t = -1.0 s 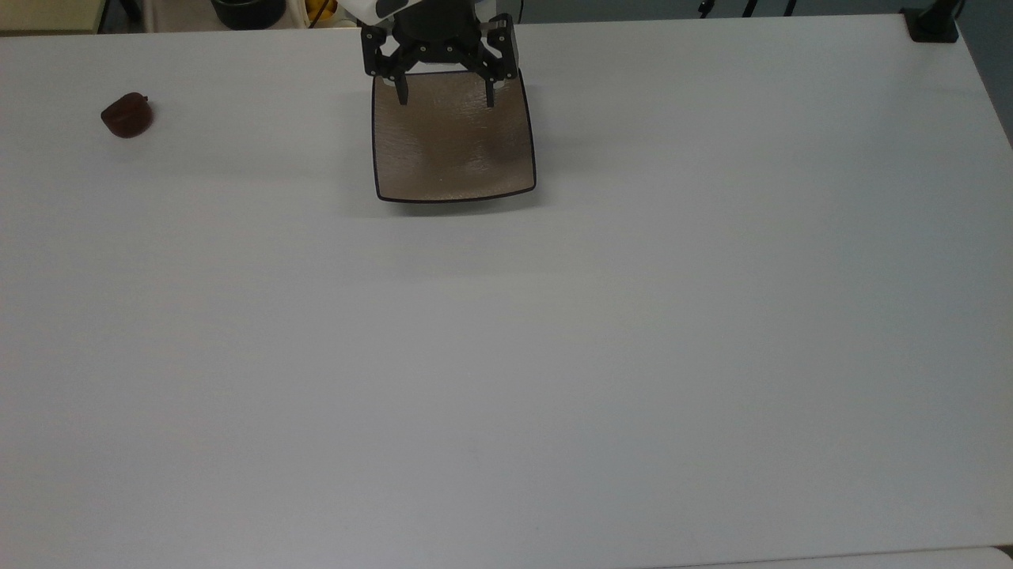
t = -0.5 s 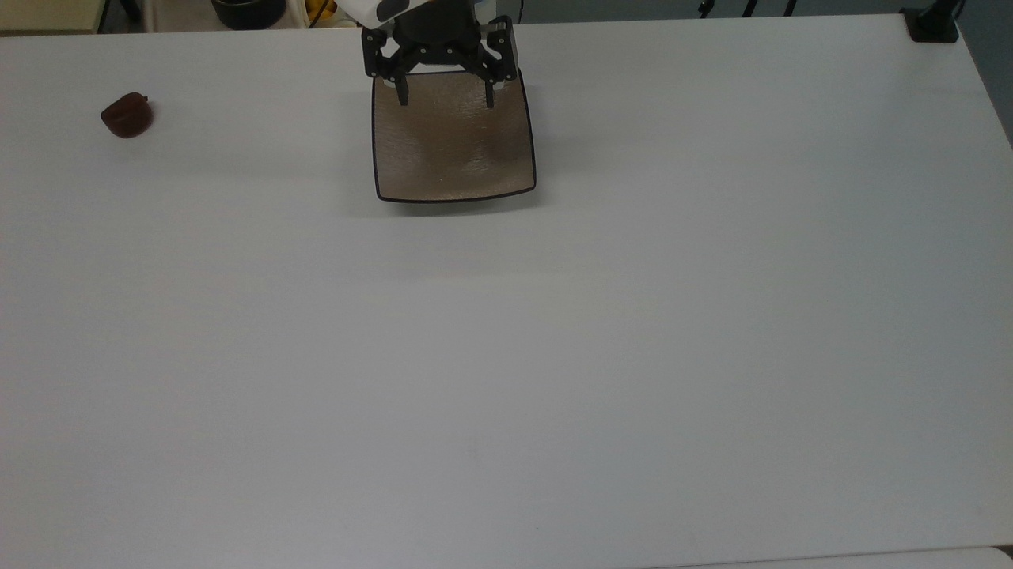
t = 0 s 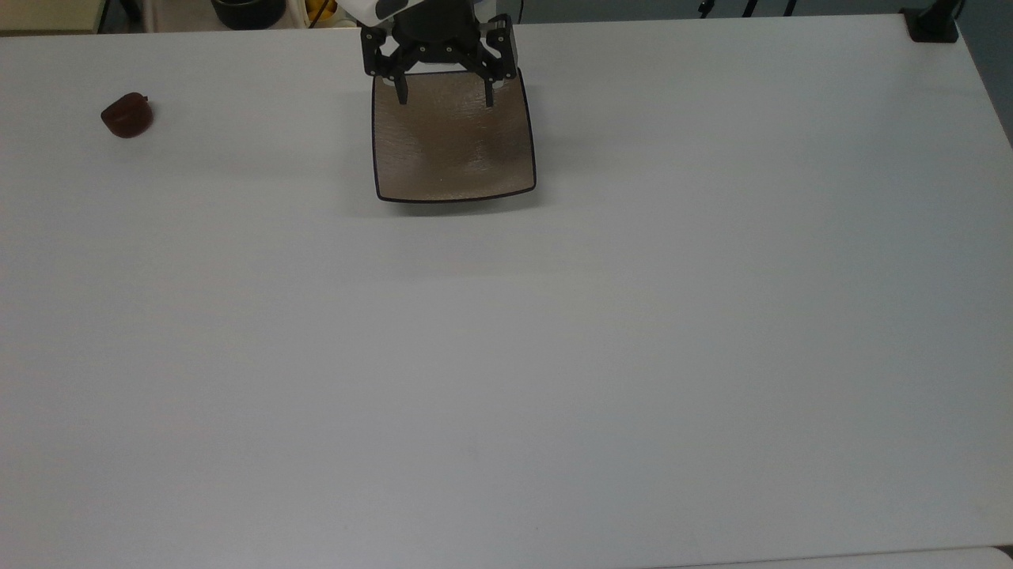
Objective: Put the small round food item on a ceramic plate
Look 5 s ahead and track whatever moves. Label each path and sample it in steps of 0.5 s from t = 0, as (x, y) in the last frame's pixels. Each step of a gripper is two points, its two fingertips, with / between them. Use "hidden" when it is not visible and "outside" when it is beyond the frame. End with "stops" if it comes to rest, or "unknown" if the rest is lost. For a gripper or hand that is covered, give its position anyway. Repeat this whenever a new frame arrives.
gripper: (407, 98)/(485, 100) (406, 97)/(485, 99) (391, 93)/(470, 97) (312, 86)/(389, 95) (198, 63)/(271, 79) (103, 47)/(163, 76) (79, 55)/(128, 90) (86, 79)/(132, 115) (111, 113)/(153, 143) (124, 129)/(135, 137) (126, 119)/(134, 125)

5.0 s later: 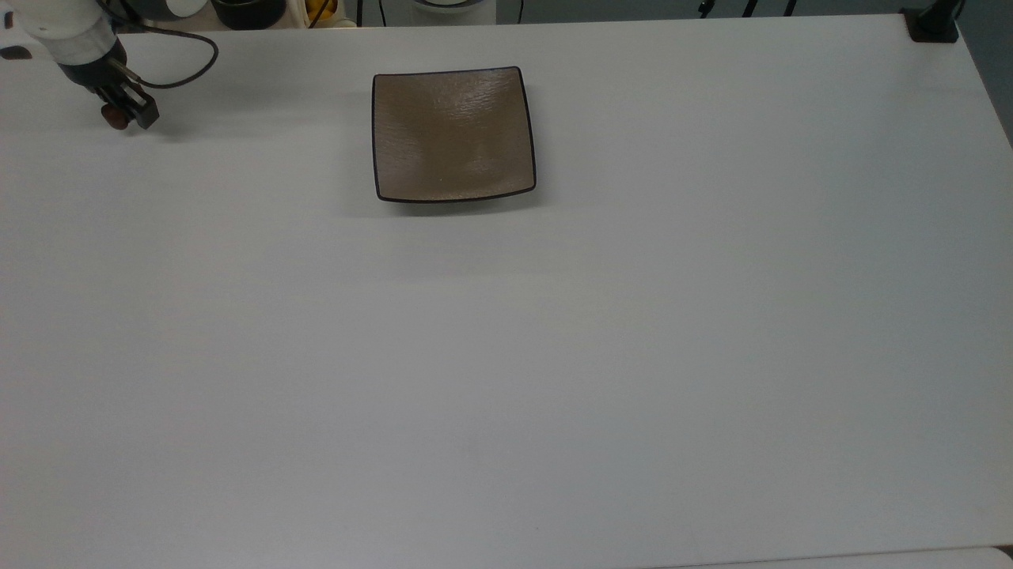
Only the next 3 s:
small round reddish-brown food item: (122, 109) (160, 110) (272, 139) (361, 141) (428, 135) (473, 123) (481, 120)
gripper: (126, 119)/(134, 124) (167, 120)/(175, 124) (278, 151)/(288, 153) (375, 144)/(385, 145) (413, 121)/(446, 123) (394, 110)/(463, 115) (385, 77)/(461, 84)

